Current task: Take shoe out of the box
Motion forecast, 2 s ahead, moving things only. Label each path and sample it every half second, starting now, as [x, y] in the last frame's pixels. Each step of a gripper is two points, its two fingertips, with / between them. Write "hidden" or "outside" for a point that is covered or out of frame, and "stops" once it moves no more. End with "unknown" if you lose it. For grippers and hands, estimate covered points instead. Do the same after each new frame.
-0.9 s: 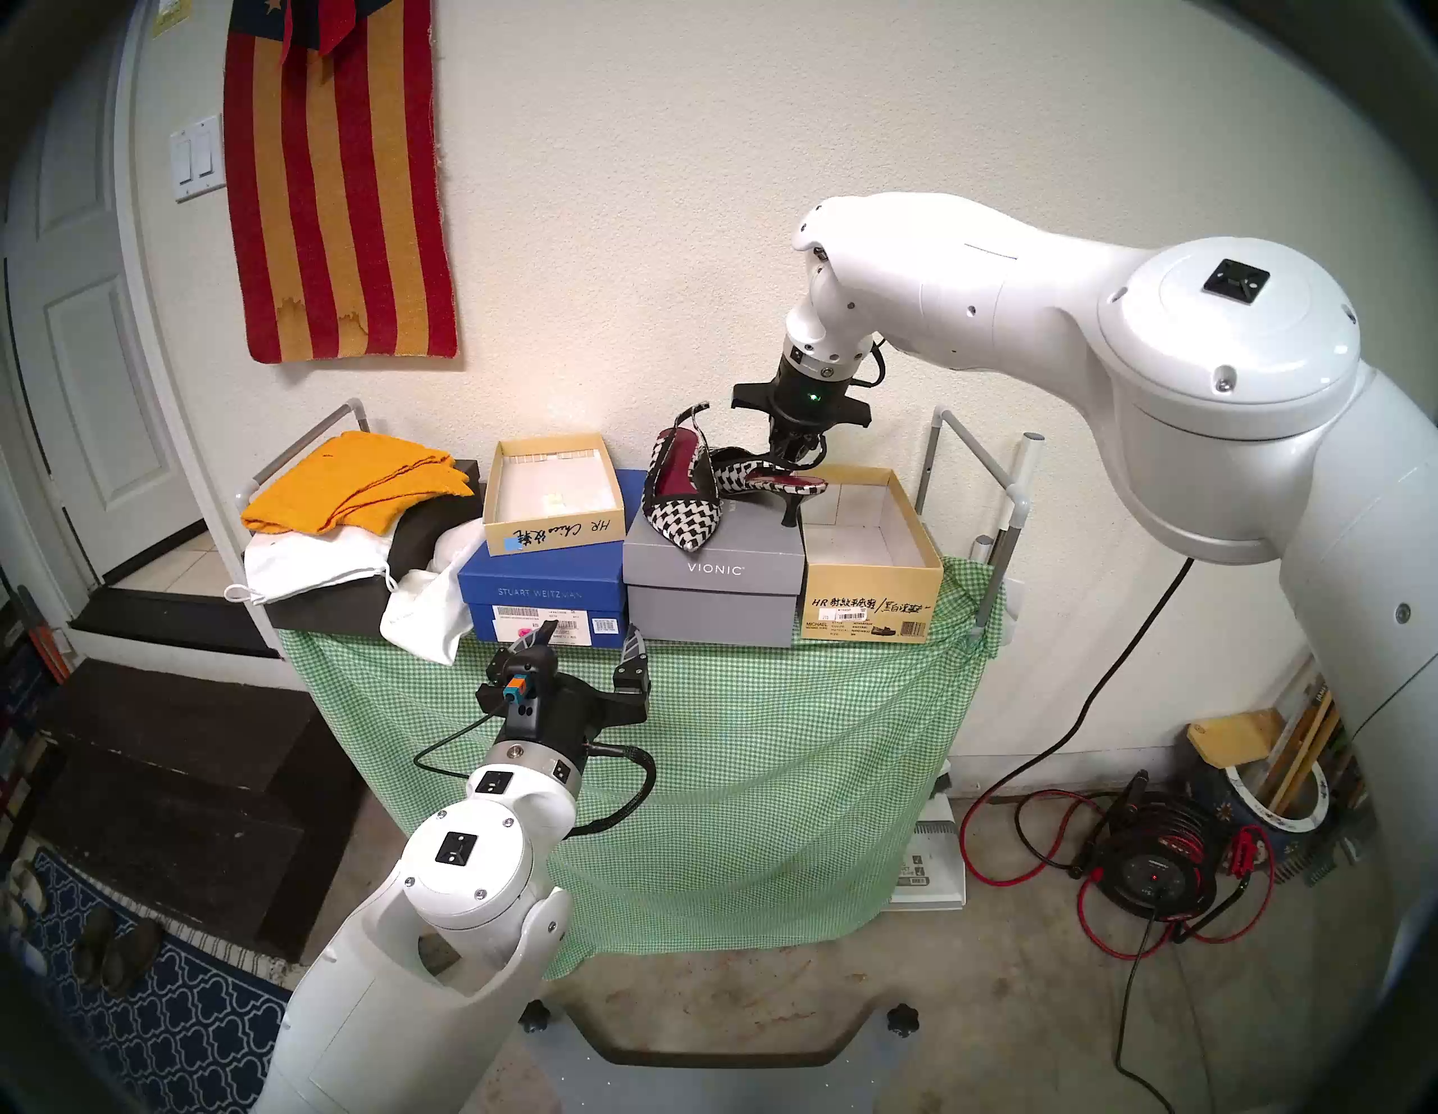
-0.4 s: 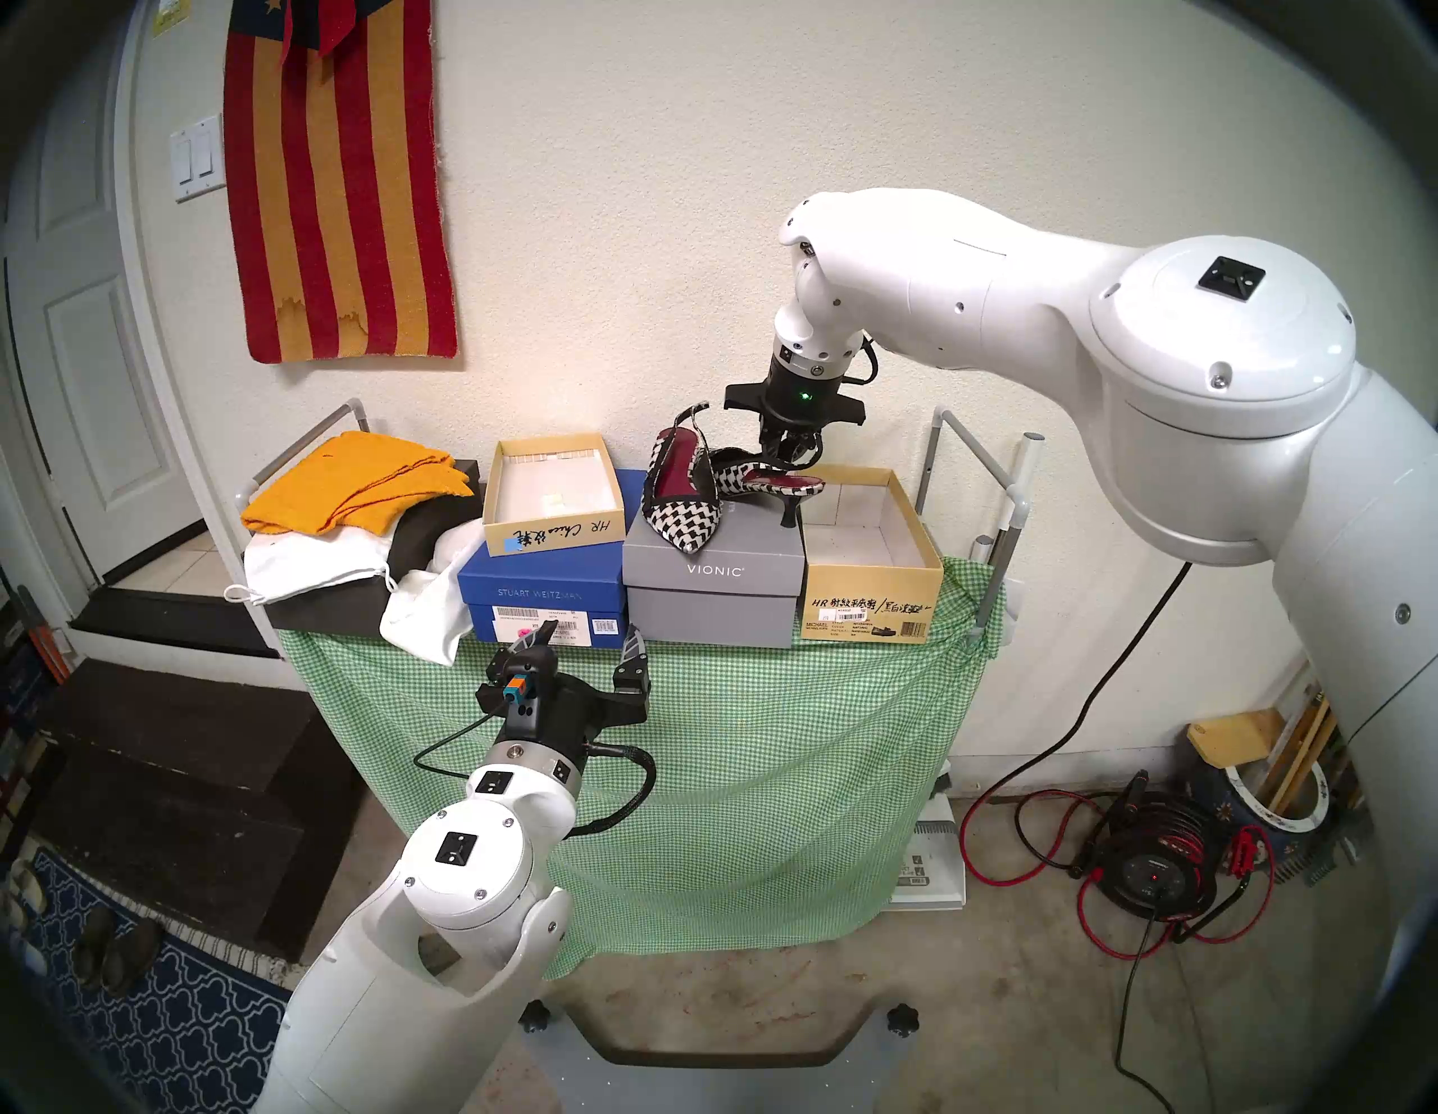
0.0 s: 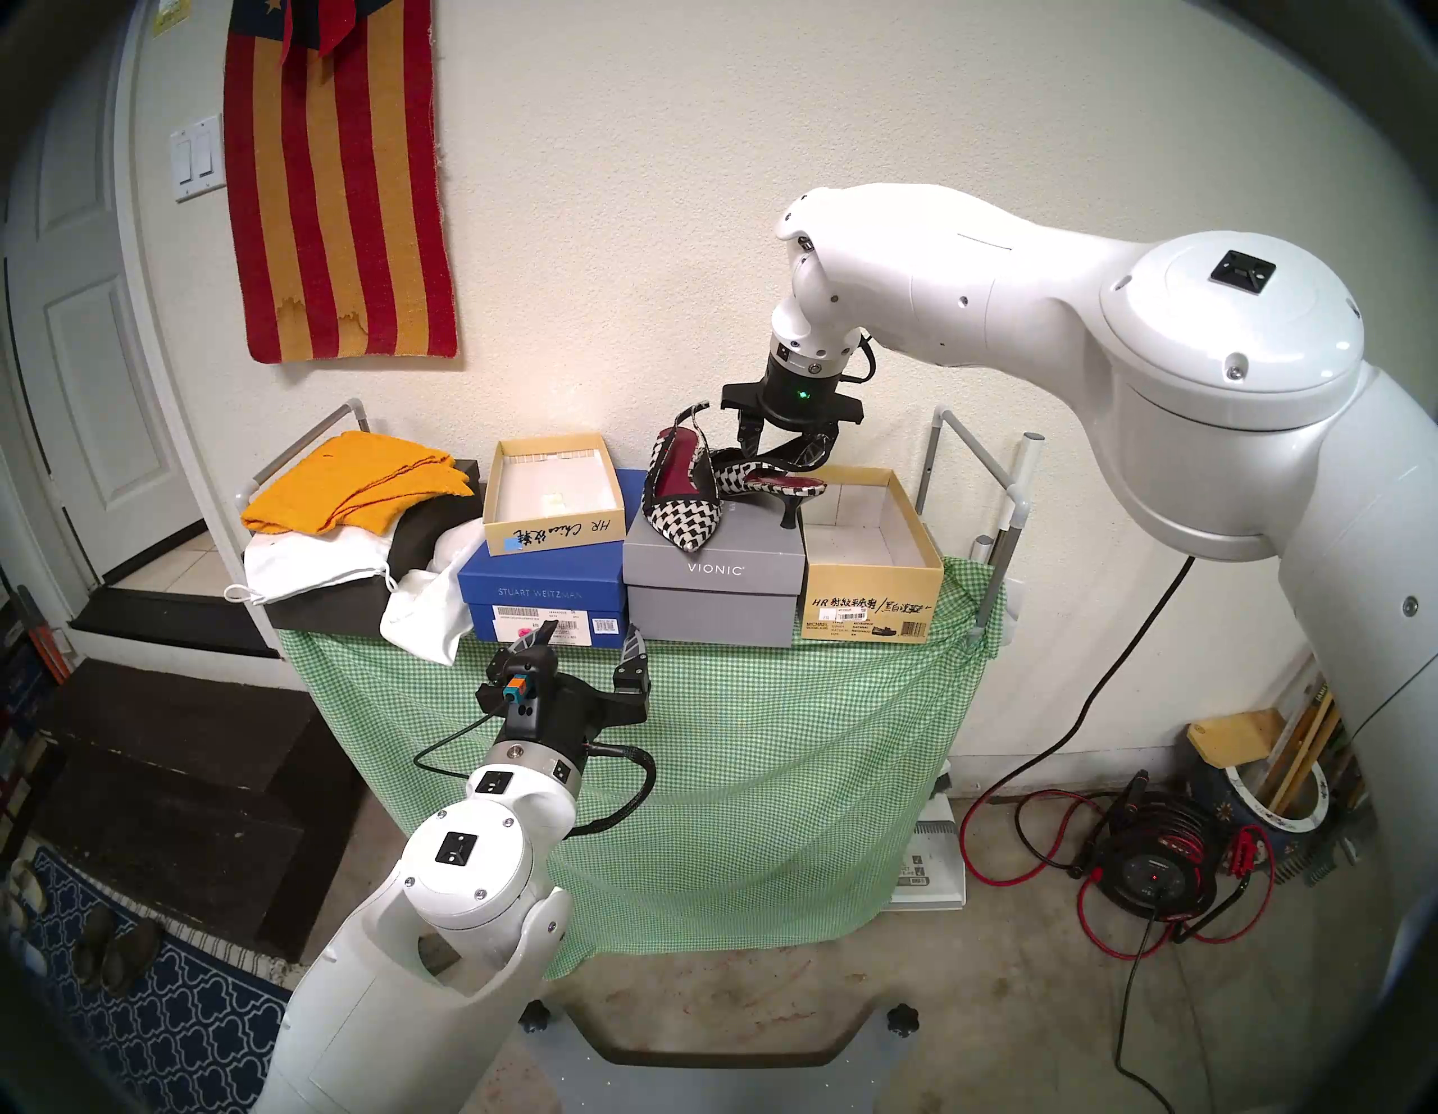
robot's right gripper: [782, 464]/[762, 462] [800, 462]/[749, 457] [808, 420]/[749, 415] [859, 370]/[788, 370] [911, 419]/[840, 423]

